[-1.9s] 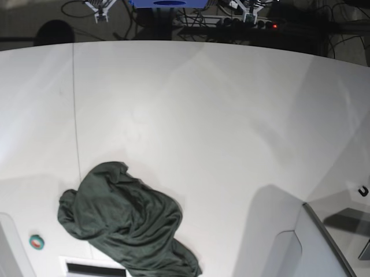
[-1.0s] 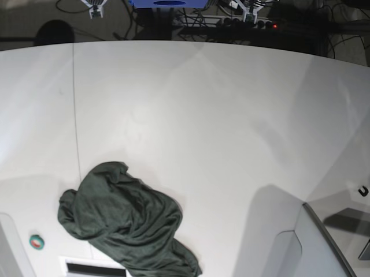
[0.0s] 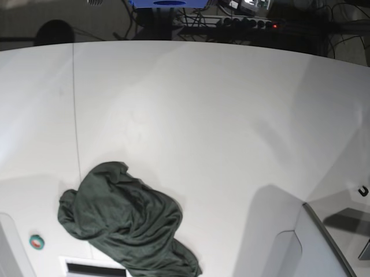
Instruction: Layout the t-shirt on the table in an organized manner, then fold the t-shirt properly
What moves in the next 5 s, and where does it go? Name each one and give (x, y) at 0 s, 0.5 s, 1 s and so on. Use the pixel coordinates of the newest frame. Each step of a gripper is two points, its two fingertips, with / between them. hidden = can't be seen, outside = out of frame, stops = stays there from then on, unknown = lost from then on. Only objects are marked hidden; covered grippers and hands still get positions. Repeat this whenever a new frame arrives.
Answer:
dark green long-sleeved t-shirt: (127, 223) (127, 223) (127, 223) (127, 219) (125, 208) (123, 198) (124, 176) (127, 154) stops
robot's left gripper: (255, 1)/(255, 1) (268, 17)/(267, 17) (238, 114)/(238, 114) (262, 138)/(262, 138) (263, 139)/(263, 139) (262, 136)/(262, 136) (227, 135)/(227, 135) (180, 134)/(180, 134) (224, 108)/(224, 107) (156, 140)/(124, 119) (138, 125)/(120, 111)
robot's right gripper: outside (75, 18)/(74, 18) (83, 142)/(79, 141) (77, 202)/(62, 189) (101, 186)/(88, 176) (97, 151)/(97, 150) (128, 79)/(128, 79) (111, 93)/(88, 93) (89, 102)/(68, 100) (91, 98)/(69, 96) (88, 92)/(67, 90)

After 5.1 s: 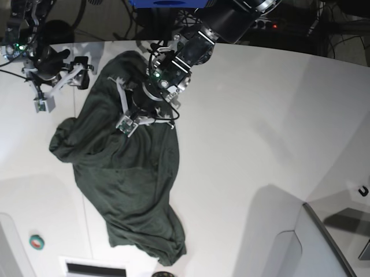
dark green long-sleeved t-shirt: (127, 154) (135, 163) (141, 160) (142, 157) (142, 157) (147, 174) (155, 179) (156, 177) (155, 177) (155, 177) (203, 186)
robot's left gripper: (131, 124)/(124, 119) (184, 154)/(184, 154) (215, 124)/(214, 123) (213, 123)/(213, 123) (211, 123)/(211, 123) (230, 178)/(230, 178) (274, 208)/(274, 208) (257, 167)/(239, 162) (233, 142)/(204, 145) (200, 145)/(192, 147) (269, 196)/(267, 196)
robot's right gripper: (88, 92)/(67, 90) (82, 106)/(60, 105) (130, 103)/(109, 119) (148, 121)/(128, 136) (114, 129)/(113, 130) (95, 171)/(94, 172) (189, 163)/(188, 165) (173, 164)/(173, 165) (148, 156)/(147, 157) (147, 153)/(147, 154) (198, 123)/(198, 124)

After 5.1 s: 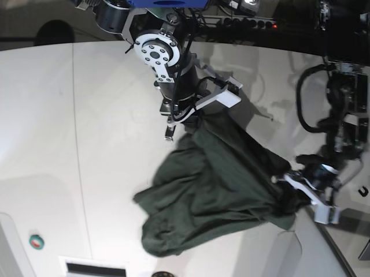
dark green long-sleeved t-shirt: (215, 188) (247, 196) (204, 188) (162, 176) (160, 173) (160, 173) (158, 173) (151, 172) (147, 174) stops
robot's left gripper: (286, 208)/(284, 208) outside (148, 269)/(146, 268) (145, 251)/(108, 234) (241, 189)/(205, 184) (308, 138)/(308, 138) (310, 123)/(310, 123) (308, 123)/(308, 123) (304, 118)/(303, 118) (304, 117)/(304, 117) (322, 100)/(321, 100)
robot's right gripper: (206, 118)/(206, 120) (241, 152)/(241, 154) (132, 148)/(132, 149) (96, 128)/(96, 129) (78, 112)/(58, 120) (118, 172)/(98, 190) (118, 180)/(116, 181) (83, 197)/(83, 197) (28, 195)/(27, 195) (123, 178)/(110, 190) (163, 167)/(151, 179)

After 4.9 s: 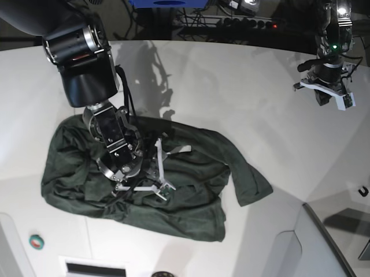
dark green long-sleeved t-shirt: (147, 174) (147, 174) (146, 175) (145, 178) (146, 181) (143, 178) (130, 165) (117, 151) (112, 145) stops
robot's right gripper: (162, 165)/(150, 177) (167, 160)/(155, 171) (157, 177)/(156, 178) (139, 226)/(138, 227) (162, 152)/(157, 158) (107, 145)/(107, 145) (71, 98)/(70, 99) (120, 136)/(104, 149) (139, 132)/(124, 145) (130, 141)/(129, 142) (107, 179)/(107, 179)

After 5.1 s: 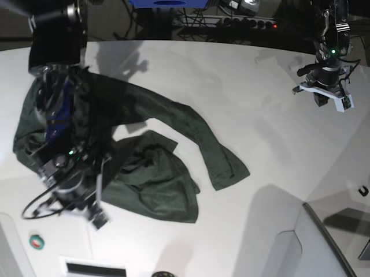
dark green long-sleeved t-shirt: (110, 145) (109, 151) (106, 150) (104, 150) (105, 150) (111, 147) (113, 146) (113, 146) (114, 146) (137, 141) (153, 136)
robot's left gripper: (320, 104)/(320, 104) (321, 104)/(321, 104) (319, 104)/(319, 104) (295, 115)/(295, 115) (211, 165)/(205, 165) (256, 122)/(243, 120) (224, 148)/(196, 148) (186, 160)/(157, 145) (173, 159)/(172, 159) (238, 149)/(237, 148) (273, 137)/(272, 137)
robot's right gripper: (91, 199)/(91, 199) (53, 262)/(53, 262) (17, 253)/(5, 249) (115, 179)/(88, 190) (103, 135)/(102, 136) (67, 140)/(66, 140) (65, 139)/(65, 140) (62, 128)/(61, 128) (48, 121)/(47, 121) (56, 110)/(55, 110) (32, 118)/(32, 118)

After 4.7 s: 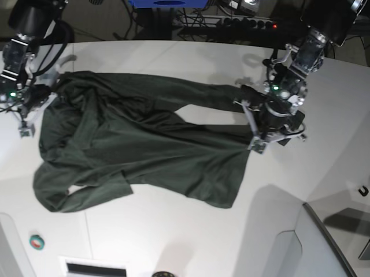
dark green long-sleeved t-shirt: (147, 137) (158, 135) (163, 133) (161, 133) (159, 133) (153, 132) (153, 132) (153, 132) (153, 132) (144, 136) (126, 145)
robot's left gripper: (260, 140)/(259, 140) (271, 132)/(270, 132) (271, 129)/(271, 129) (272, 129)/(271, 129) (273, 130)/(272, 129) (268, 116)/(267, 115) (297, 122)/(283, 118) (287, 152)/(283, 151) (269, 146)/(269, 145) (279, 145)/(279, 145) (276, 151)/(276, 151)
robot's right gripper: (46, 111)/(45, 111) (53, 109)/(40, 111) (90, 118)/(68, 125) (103, 116)/(85, 123) (56, 118)/(55, 119) (45, 99)/(43, 99) (48, 113)/(29, 113) (75, 164)/(58, 166) (66, 163)/(66, 163) (40, 179)/(39, 179) (28, 189)/(9, 183)

